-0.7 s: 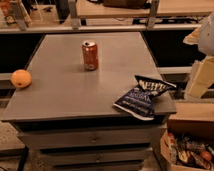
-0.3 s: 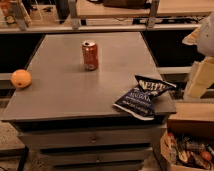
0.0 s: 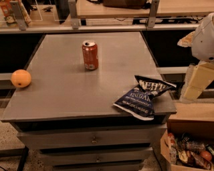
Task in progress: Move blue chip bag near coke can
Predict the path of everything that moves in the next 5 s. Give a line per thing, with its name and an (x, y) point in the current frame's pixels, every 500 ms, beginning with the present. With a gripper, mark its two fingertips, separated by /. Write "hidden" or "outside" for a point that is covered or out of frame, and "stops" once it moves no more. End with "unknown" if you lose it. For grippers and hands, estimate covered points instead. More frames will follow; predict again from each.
blue chip bag: (143, 97) (143, 97) (143, 97) (143, 98) (144, 95) (146, 91) (145, 83) (141, 73) (130, 64) (118, 63) (111, 64)
robot gripper: (178, 44)/(182, 102) (164, 54)/(174, 110) (152, 64)/(165, 117) (145, 73)/(157, 117) (144, 79)/(153, 110) (146, 84)/(151, 100) (146, 78)/(149, 89) (142, 68)/(145, 79) (133, 59)/(134, 71) (123, 56)/(123, 70) (115, 53)/(115, 69)

